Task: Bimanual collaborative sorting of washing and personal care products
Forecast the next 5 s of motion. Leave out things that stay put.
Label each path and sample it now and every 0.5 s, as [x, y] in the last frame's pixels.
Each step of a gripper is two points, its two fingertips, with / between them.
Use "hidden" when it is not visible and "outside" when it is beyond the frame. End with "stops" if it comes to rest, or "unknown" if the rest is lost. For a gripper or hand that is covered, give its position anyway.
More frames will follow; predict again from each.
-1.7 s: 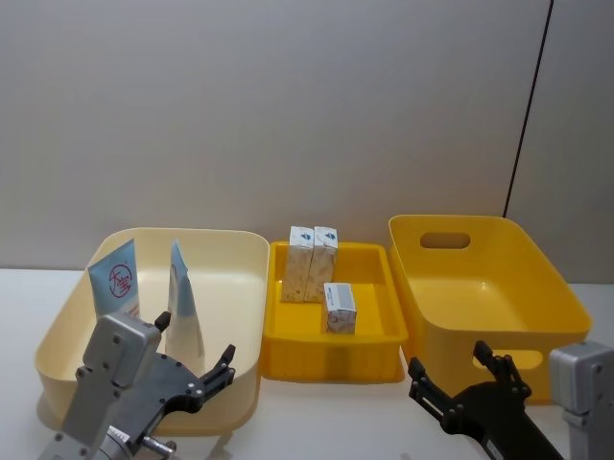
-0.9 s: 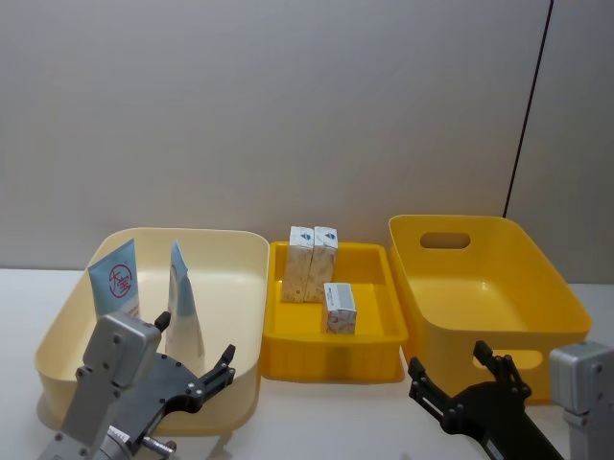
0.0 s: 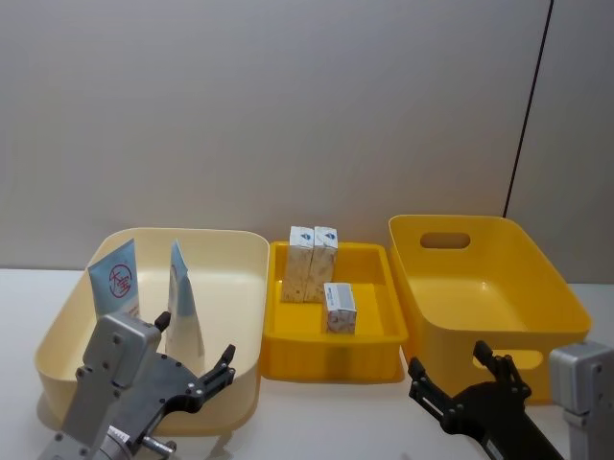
robot's right gripper: [413, 362]/[477, 343] [413, 361]/[477, 343] [383, 332]/[444, 310] [347, 308]/[404, 287] [327, 290]/[383, 277] [314, 286]/[369, 272] [309, 297]/[364, 284] [308, 308]/[362, 298] [305, 308]/[355, 298] [316, 305]/[342, 300] [317, 305]/[339, 301]

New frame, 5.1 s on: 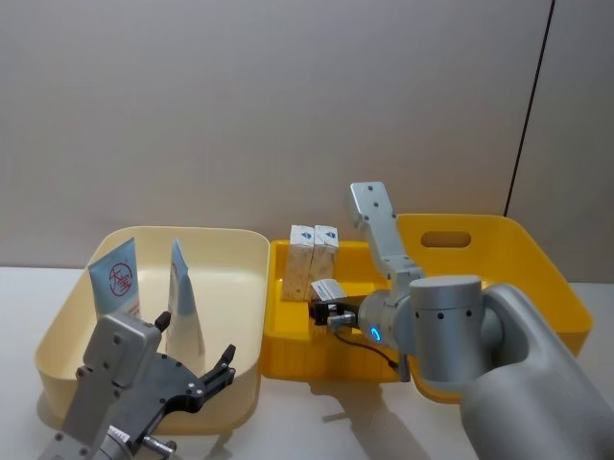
pink and white tissue pack: [328, 313] [329, 271] [342, 218] [395, 155] [461, 127] [472, 156] [454, 196] [460, 214] [443, 326] [447, 333] [447, 333]
robot's right gripper: [317, 304]/[339, 300] [314, 265]/[336, 261] [324, 200]/[347, 196] [373, 131]/[398, 127] [459, 101]/[485, 98] [468, 135]/[492, 133] [442, 180]/[465, 179] [453, 193]/[476, 192] [450, 193]/[500, 193] [449, 193]/[507, 193] [450, 193]/[508, 193]

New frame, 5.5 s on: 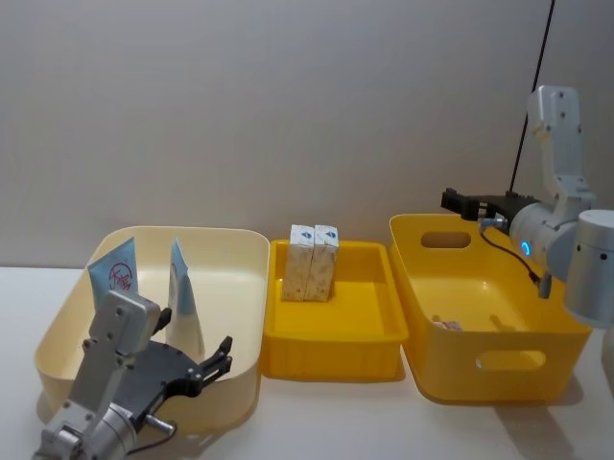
robot's left gripper: [168, 310]/[226, 338] [167, 301]/[225, 327] [165, 297]/[221, 320] [168, 288]/[223, 312] [172, 289]/[225, 315] [169, 292]/[222, 317] [178, 296]/[212, 313] [185, 300]/[204, 310] stops

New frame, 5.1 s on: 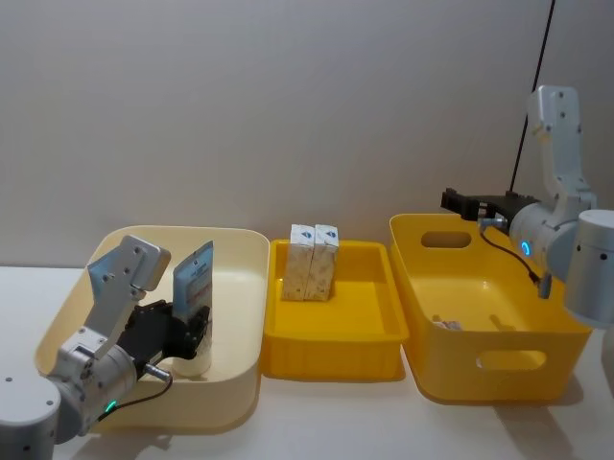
blue and white tube: [193, 311] [193, 311] [194, 309] [197, 295] [202, 271] [215, 201] [231, 146] [240, 135] [249, 123] [240, 126] [230, 131]
robot's left gripper: [185, 301]/[202, 309] [185, 301]/[202, 309] [185, 301]/[202, 309] [185, 300]/[202, 308] [196, 262]/[212, 271] [208, 188]/[225, 198] [227, 132]/[245, 142] [238, 115]/[256, 125] [246, 113]/[264, 124] [232, 119]/[251, 130] [224, 123]/[243, 134]
robot's right gripper: [450, 193]/[508, 193] [450, 193]/[508, 193] [450, 193]/[508, 193] [450, 193]/[508, 193] [450, 193]/[508, 193] [450, 193]/[508, 193] [435, 164]/[492, 157] [394, 139]/[449, 121] [358, 135]/[408, 108] [329, 144]/[375, 112] [301, 190]/[336, 149]

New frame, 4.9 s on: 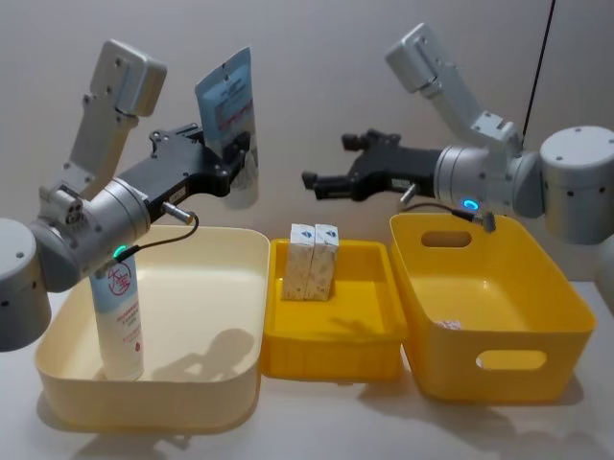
blue and white tube: [230, 130] [228, 132] [226, 135] [227, 136] [222, 140] [218, 142] [220, 138] [224, 136] [228, 133] [236, 132] [240, 141]
robot's left gripper: [224, 123]/[244, 134] [222, 124]/[242, 135] [219, 128]/[238, 138] [222, 129]/[241, 139] [215, 134]/[234, 143] [210, 138]/[230, 148] [214, 131]/[233, 140] [218, 131]/[237, 140] [223, 128]/[242, 138] [231, 127]/[250, 137] [236, 133]/[254, 144]
robot's right gripper: [306, 178]/[343, 139] [287, 232]/[313, 185] [280, 226]/[306, 176] [270, 226]/[296, 171] [258, 228]/[283, 172] [251, 216]/[281, 163] [238, 214]/[271, 164] [228, 208]/[264, 162] [217, 209]/[255, 164] [206, 210]/[245, 166] [201, 210]/[240, 167]

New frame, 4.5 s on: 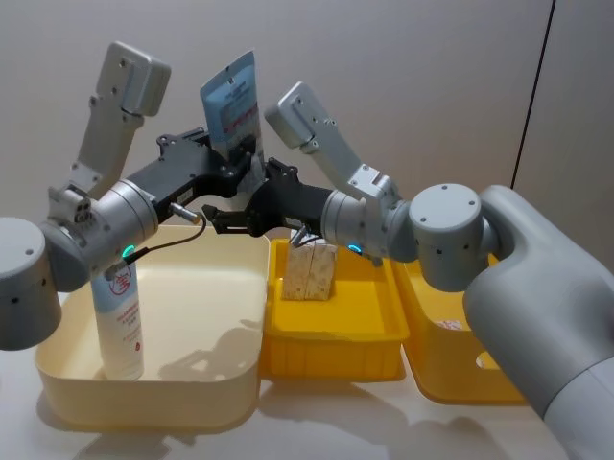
blue and white tube: [236, 132] [240, 141] [241, 143] [243, 145] [242, 144] [242, 144] [251, 138] [300, 120] [369, 104] [420, 108] [458, 121]
robot's left gripper: [231, 127]/[250, 137] [236, 133]/[254, 144] [238, 136]/[257, 147] [239, 137]/[257, 148] [239, 138]/[258, 148] [237, 136]/[265, 151] [223, 128]/[277, 159] stops
robot's right gripper: [206, 210]/[245, 166] [201, 210]/[240, 167] [203, 204]/[233, 171] [204, 202]/[230, 174] [204, 202]/[229, 174] [203, 202]/[229, 174] [208, 196]/[234, 168] [260, 170]/[289, 146] [328, 151]/[360, 130] [398, 155]/[432, 138] [432, 177]/[466, 163]

